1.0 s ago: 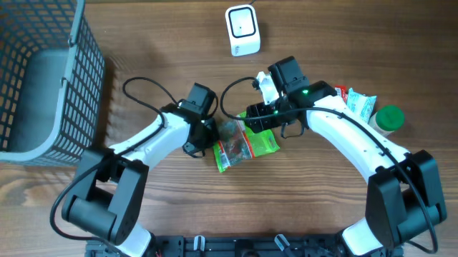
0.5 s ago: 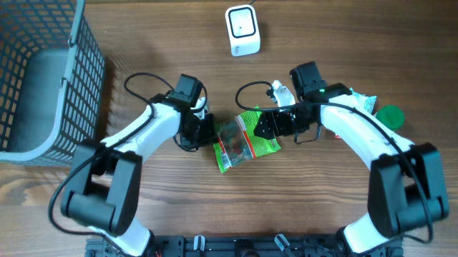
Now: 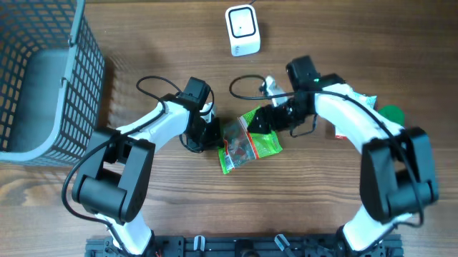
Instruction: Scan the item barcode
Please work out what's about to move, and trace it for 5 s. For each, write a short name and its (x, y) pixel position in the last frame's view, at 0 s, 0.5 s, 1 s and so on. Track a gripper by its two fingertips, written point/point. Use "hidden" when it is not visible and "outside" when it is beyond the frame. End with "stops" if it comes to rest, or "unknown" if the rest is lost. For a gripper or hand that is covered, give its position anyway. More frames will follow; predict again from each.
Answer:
green snack bag: (248, 141) (248, 141) (240, 146) (258, 120) (255, 121) (257, 109) (276, 42) hidden (242, 4) hidden (315, 122)
left gripper: (221, 133)/(220, 145) (221, 133)/(220, 145) (221, 133)/(220, 145) (158, 81)/(168, 106) (149, 74)/(160, 99) (142, 69)/(154, 94) stops
right gripper: (250, 131)/(252, 124) (252, 145)/(253, 138) (230, 152)/(230, 146) (258, 131)/(258, 127) (254, 130)/(254, 127) (256, 118)/(256, 115) (272, 53)/(272, 49) outside (238, 4)/(243, 6) outside (312, 126)/(306, 118)

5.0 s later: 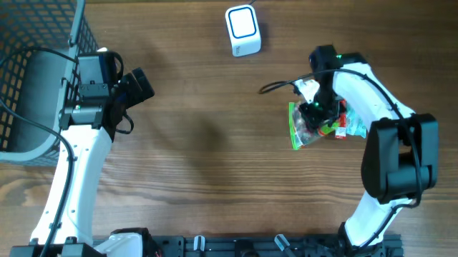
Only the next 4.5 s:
left gripper: (142, 69)/(154, 94) (142, 69)/(154, 94) (142, 69)/(154, 94) (142, 69)/(154, 94) (142, 69)/(154, 94) (142, 69)/(154, 94) (138, 77)/(154, 98) (130, 97)/(155, 111) (122, 116)/(156, 123) (117, 128)/(156, 130)
right gripper: (312, 126)/(306, 118) (298, 91)/(296, 71) (311, 84)/(328, 63) (366, 119)/(423, 111) (345, 129)/(395, 126) (321, 131)/(361, 130) stops

